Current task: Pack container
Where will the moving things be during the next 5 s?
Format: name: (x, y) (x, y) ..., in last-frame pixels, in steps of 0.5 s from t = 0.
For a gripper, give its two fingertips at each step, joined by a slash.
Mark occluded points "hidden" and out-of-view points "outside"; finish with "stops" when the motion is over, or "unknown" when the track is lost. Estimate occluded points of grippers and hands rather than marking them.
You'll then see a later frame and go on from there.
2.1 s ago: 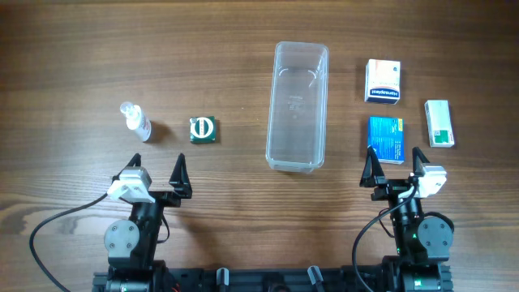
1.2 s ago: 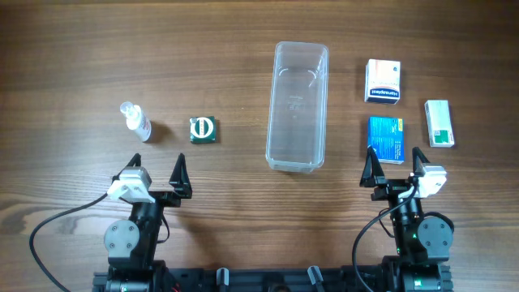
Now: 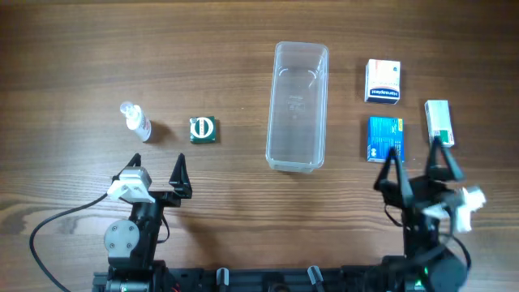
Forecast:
white Hansaplast box: (383, 81) (383, 81) (383, 81) (383, 81) (383, 81) (383, 81) (382, 81) (383, 76) (374, 62) (338, 57) (303, 76)
robot's right gripper: (396, 148)/(435, 138) (401, 73)/(457, 69) (374, 55)/(415, 53) (361, 77)/(397, 79) (372, 74)/(409, 78) (369, 82)/(404, 85) (366, 86)/(394, 88) (366, 86)/(394, 89) (367, 58)/(397, 62) (314, 61)/(348, 62) (289, 71)/(320, 76)

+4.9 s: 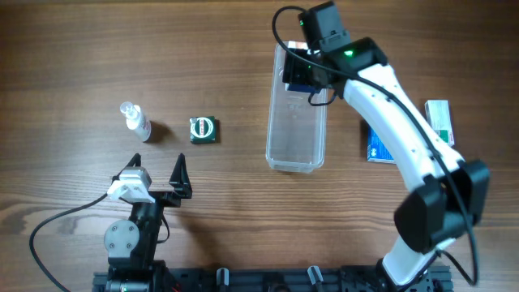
white Hansaplast box: (304, 67) (298, 113) (298, 113) (298, 113) (298, 113) (298, 113) (298, 113) (299, 108) (302, 100) (305, 92) (306, 88)
robot's right gripper: (289, 69)/(322, 74) (284, 71)/(314, 77) (298, 97)/(318, 98) (300, 122)/(301, 122) (298, 135)/(298, 135) (296, 138)/(296, 138) (295, 138)/(296, 138) (302, 125)/(302, 125) (303, 117)/(304, 117) (312, 116)/(313, 116) (314, 111)/(314, 111)

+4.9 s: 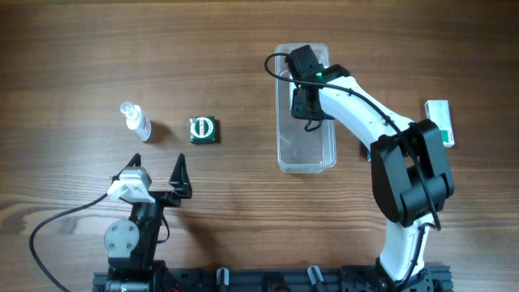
blue medicine box: (386, 140) (386, 140) (386, 140) (386, 140) (386, 140) (386, 140) (386, 140) (386, 139) (385, 118) (360, 92) (321, 72)
robot's right gripper: (313, 111)/(313, 111) (314, 110)/(315, 110) (316, 93)/(322, 94) (376, 101)/(422, 113) (371, 121)/(412, 129) (372, 134)/(410, 142) (368, 142)/(406, 149) (372, 141)/(399, 145) (369, 134)/(394, 138) (329, 83)/(358, 84) (294, 71)/(322, 72)

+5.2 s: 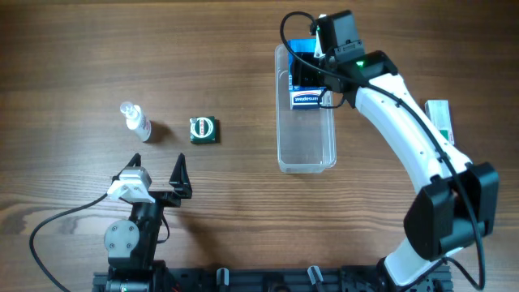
blue medicine box: (307, 65) (307, 69) (308, 80) stops
robot's right gripper: (294, 68)/(322, 68) (294, 72)/(321, 72) (295, 73)/(324, 73) (292, 73)/(322, 73) (406, 73)/(451, 86) (419, 89)/(462, 99) (427, 104)/(469, 109) (421, 117)/(459, 120) (418, 119)/(454, 122) (416, 123)/(449, 127) (424, 124)/(442, 127)

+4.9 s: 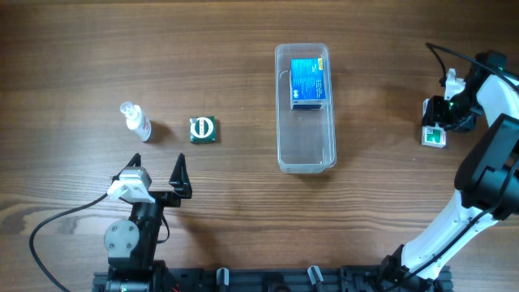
narrow white and green box: (435, 123) (432, 123) (432, 123) (431, 122) (435, 117) (378, 80) (329, 92) (314, 110) (313, 122) (312, 135) (312, 137)
robot's right gripper: (424, 124)/(442, 127) (426, 107)/(444, 112) (424, 111)/(450, 116) (420, 126)/(438, 129) (426, 120)/(440, 123) (367, 86)/(382, 87) (310, 98)/(324, 96) (308, 121)/(320, 121) (309, 132)/(323, 132) (306, 130)/(324, 130) (333, 78)/(336, 78)

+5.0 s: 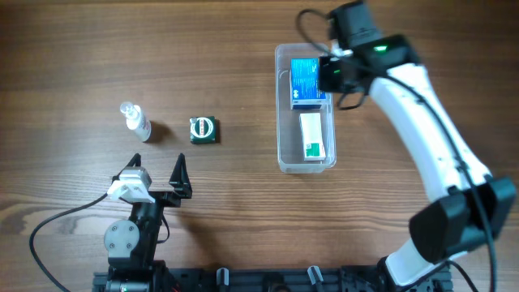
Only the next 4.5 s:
robot's left gripper: (140, 155)/(181, 155) (140, 155)/(181, 155) (140, 153)/(182, 154) (151, 125)/(195, 139) (178, 81)/(221, 80) (184, 109)/(223, 103) (187, 128)/(223, 122) (185, 130)/(221, 128) (189, 133)/(221, 131) (189, 133)/(221, 131)
robot's right gripper: (333, 78)/(336, 78) (434, 74)/(458, 87) (424, 86)/(458, 108) (426, 81)/(459, 103) stops

